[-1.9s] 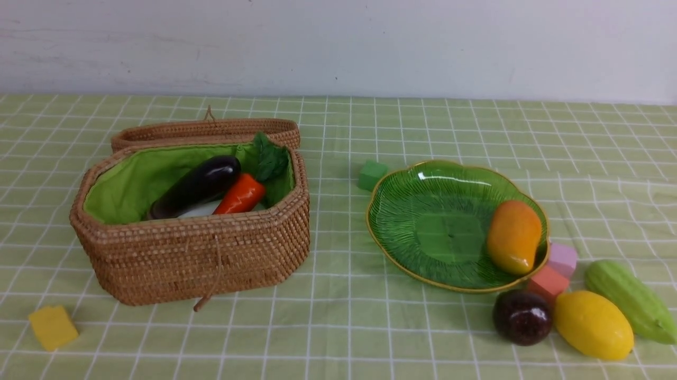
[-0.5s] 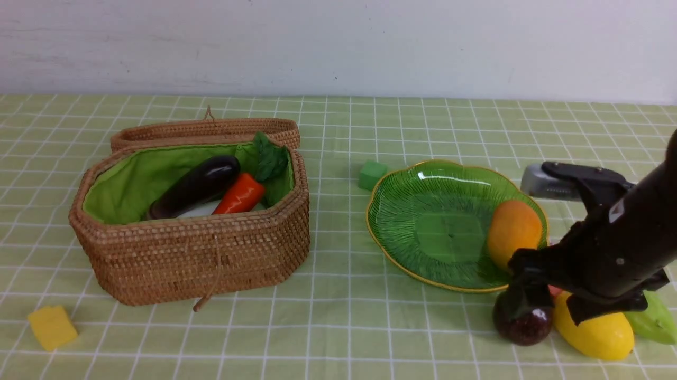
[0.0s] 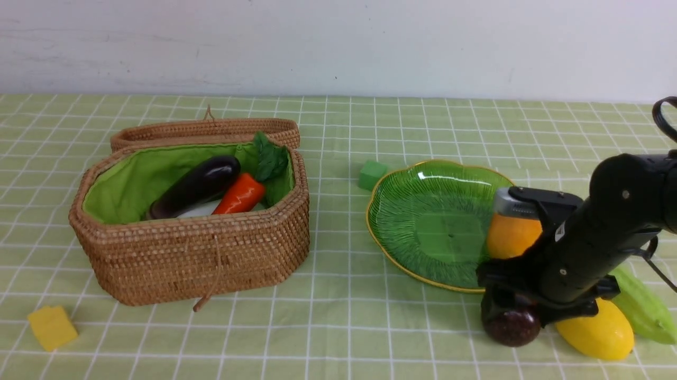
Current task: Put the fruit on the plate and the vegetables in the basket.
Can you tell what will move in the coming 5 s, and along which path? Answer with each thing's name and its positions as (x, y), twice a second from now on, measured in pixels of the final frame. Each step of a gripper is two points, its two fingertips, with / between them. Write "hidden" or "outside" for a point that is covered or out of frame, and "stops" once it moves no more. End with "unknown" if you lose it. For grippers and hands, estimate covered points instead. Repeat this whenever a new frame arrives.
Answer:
dark purple round fruit: (512, 319) (510, 289) (490, 245) (455, 214) (427, 217) (426, 211) (428, 206) stops
light green gourd: (630, 301) (630, 301) (630, 301) (630, 301) (630, 301) (632, 301) (630, 303) (625, 298) (629, 181) (321, 64) (208, 121)
yellow lemon: (593, 325) (593, 325) (593, 325) (593, 325) (593, 325) (593, 325) (592, 329) (587, 340) (593, 315) (597, 328) hidden
robot's right gripper: (485, 313)/(536, 316) (488, 312)/(535, 317) (467, 197)/(513, 203) (451, 214)/(500, 219) (571, 198)/(631, 184) (611, 249)/(666, 241) (597, 288)/(645, 275) (588, 305)/(626, 297) (606, 155)/(652, 153) (285, 56)/(324, 37) (159, 147)/(188, 121)

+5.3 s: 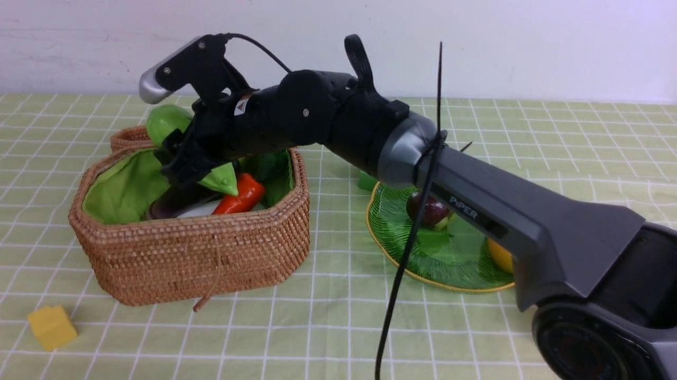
light green gourd: (191, 149) (176, 210) (164, 220) stops
yellow lemon: hidden hidden (597, 326) (597, 326) (595, 325) (588, 315) (612, 321) (540, 238) (487, 228) (464, 244) (458, 245)
robot's right gripper: (166, 154)/(194, 129) (190, 163)/(230, 128) (447, 123)/(485, 100) (591, 281)/(643, 283) (621, 291)/(670, 333) (581, 287)/(626, 335) (579, 317)/(625, 359) (539, 158)/(585, 182) (443, 217)/(487, 216) (445, 220)/(497, 219) (521, 199)/(528, 198)

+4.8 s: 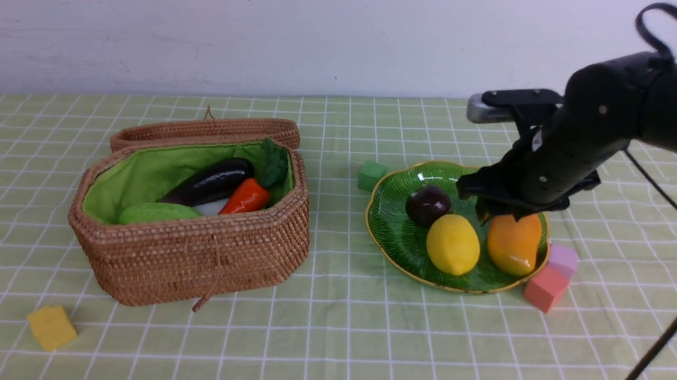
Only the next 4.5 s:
robot's right gripper: (477, 214)/(510, 211) (605, 243)/(605, 243) (674, 343)/(675, 343) outside outside outside outside stops

